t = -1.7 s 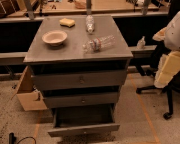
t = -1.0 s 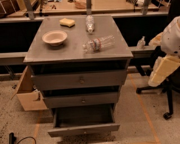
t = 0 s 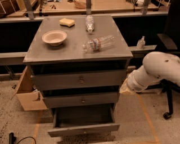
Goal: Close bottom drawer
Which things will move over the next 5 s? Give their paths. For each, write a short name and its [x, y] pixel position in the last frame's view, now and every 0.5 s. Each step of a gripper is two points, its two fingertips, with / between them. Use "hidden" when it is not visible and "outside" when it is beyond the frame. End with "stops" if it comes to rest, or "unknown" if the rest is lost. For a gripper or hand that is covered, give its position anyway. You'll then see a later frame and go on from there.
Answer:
robot gripper with yellow fingers: [120, 93]/[122, 87] [115, 97]/[117, 92] [112, 103]/[114, 97] [109, 113]/[111, 101] [105, 134]/[106, 105] [103, 137]/[103, 108] [100, 136]/[101, 114] [97, 135]/[98, 121] [96, 134]/[97, 126] [95, 135]/[96, 131] [95, 136]/[96, 132]

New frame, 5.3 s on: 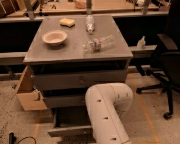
gray wooden drawer: [84, 120] [84, 120] [84, 120] [84, 119] [84, 118] [84, 117] [84, 116] [84, 115] [84, 115] stops
robot gripper with yellow fingers: [94, 136]/[95, 132] [93, 135]/[94, 131] [92, 133]/[93, 131] [91, 132]/[93, 130] [91, 130]/[93, 128] [91, 129]/[93, 127] [91, 127]/[93, 125] [91, 127]/[93, 125] [91, 126]/[93, 124] [92, 126]/[93, 123] [92, 125]/[93, 122]

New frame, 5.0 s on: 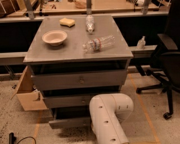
gray wooden drawer: [84, 114] [83, 113] [83, 113] [83, 113] [83, 112] [83, 112] [83, 111] [83, 110] [83, 109] stops
robot gripper with yellow fingers: [92, 125]/[93, 122] [92, 124]/[93, 122] [92, 124]/[93, 122] [92, 124]/[93, 122] [92, 123]/[93, 121] [92, 122]/[93, 120] [92, 121]/[93, 119] [92, 120]/[93, 118] [92, 119]/[93, 117] stops

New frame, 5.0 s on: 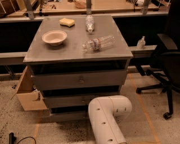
robot gripper with yellow fingers: [92, 118]/[93, 116] [92, 117]/[93, 115] [92, 116]/[94, 114] [92, 116]/[94, 114] [92, 117]/[94, 115] [92, 117]/[94, 115] [92, 120]/[93, 118] [91, 121]/[92, 119] [91, 122]/[93, 119] [93, 122]/[94, 119] [98, 121]/[100, 118]

